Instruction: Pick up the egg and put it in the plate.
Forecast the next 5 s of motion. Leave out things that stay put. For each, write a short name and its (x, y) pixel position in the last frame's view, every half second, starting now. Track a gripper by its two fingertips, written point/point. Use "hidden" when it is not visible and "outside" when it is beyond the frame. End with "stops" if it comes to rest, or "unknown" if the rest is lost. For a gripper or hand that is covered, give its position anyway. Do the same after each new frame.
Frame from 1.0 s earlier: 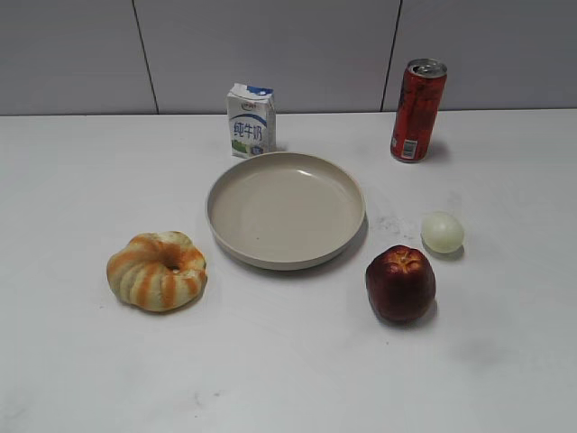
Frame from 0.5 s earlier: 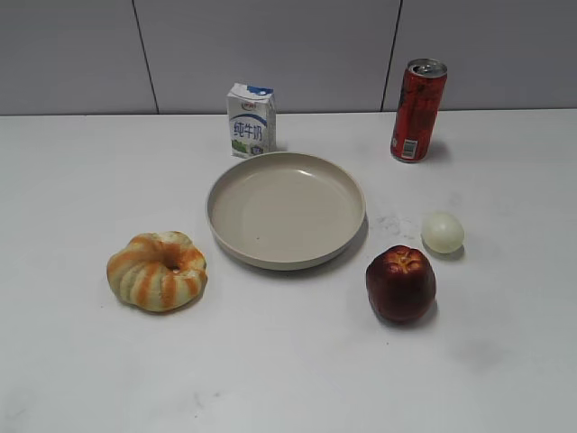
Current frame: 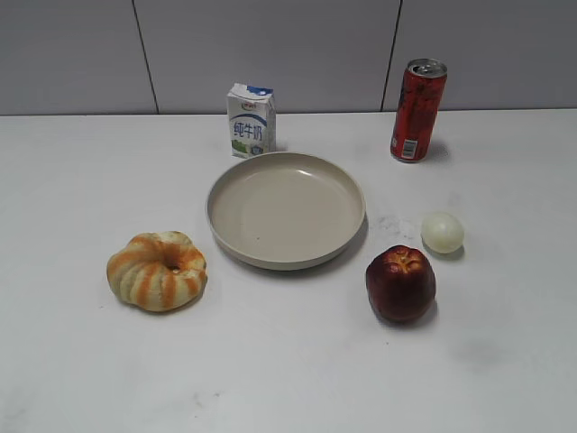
white egg: (443, 233) (443, 233) (443, 233) (443, 233) (443, 233) (442, 226) (404, 160) (306, 188) (308, 229) stops
robot's right gripper: outside outside (523, 131)/outside (438, 204)/(488, 201) (415, 231)/(459, 229) (419, 230)/(452, 229) (378, 166)/(411, 163) (282, 196)/(314, 187) (276, 233)/(318, 220) (290, 131)/(340, 118) (512, 93)/outside

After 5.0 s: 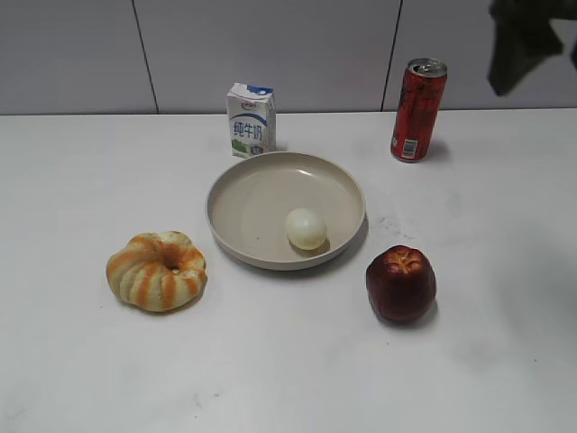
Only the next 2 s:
robot's right gripper: (512, 93)/outside outside outside outside outside

